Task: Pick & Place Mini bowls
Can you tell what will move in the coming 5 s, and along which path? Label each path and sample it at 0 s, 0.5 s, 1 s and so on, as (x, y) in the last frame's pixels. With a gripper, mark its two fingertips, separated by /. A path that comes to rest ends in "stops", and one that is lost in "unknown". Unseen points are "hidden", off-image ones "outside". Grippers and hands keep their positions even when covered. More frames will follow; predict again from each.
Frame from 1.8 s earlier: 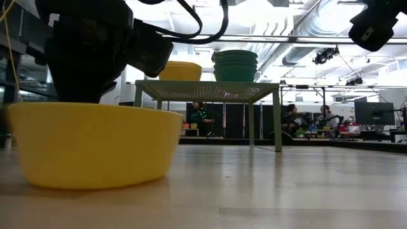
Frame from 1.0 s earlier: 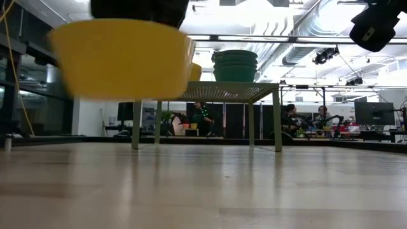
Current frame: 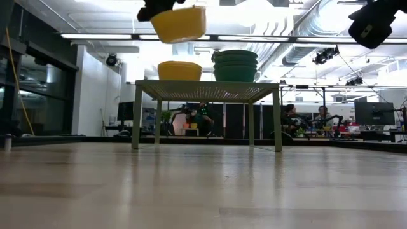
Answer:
yellow mini bowl: (179, 25) (179, 42) (179, 52) (179, 61) (179, 66) stops
robot's left gripper: (169, 33)/(169, 33) (167, 46)/(167, 46) (169, 58)/(169, 58) (165, 60)/(165, 60) (165, 67)/(165, 67) (167, 66)/(169, 65) (174, 66)/(179, 62) (177, 41)/(181, 39) (184, 32)/(186, 30) (189, 16)/(191, 13) (179, 16)/(181, 10)
robot's right gripper: outside/(352, 16) outside/(354, 13) (360, 1)/(350, 17) (361, 2)/(351, 17) (361, 2)/(351, 17) (361, 2)/(351, 18) (361, 1)/(351, 17) (361, 1)/(351, 17) outside/(351, 9) outside/(350, 7) outside/(340, 8)

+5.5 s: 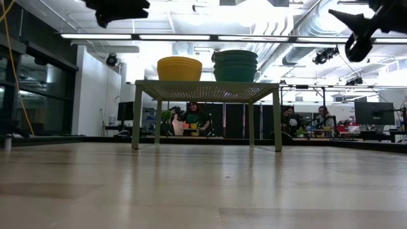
robot's left gripper: (149, 11)/(151, 3) (132, 26)/(132, 16) (116, 49)/(117, 43) (102, 55)/(101, 50) (99, 69)/(97, 67) (96, 81)/(93, 81) (92, 91)/(85, 96) (78, 99)/(63, 103) (73, 101)/(55, 105) stops
robot's right gripper: outside/(330, 7) (324, 19)/(318, 32) (322, 28)/(316, 41) (322, 29)/(316, 41) (320, 32)/(315, 43) (318, 37)/(313, 47) (315, 54)/(312, 62) stops

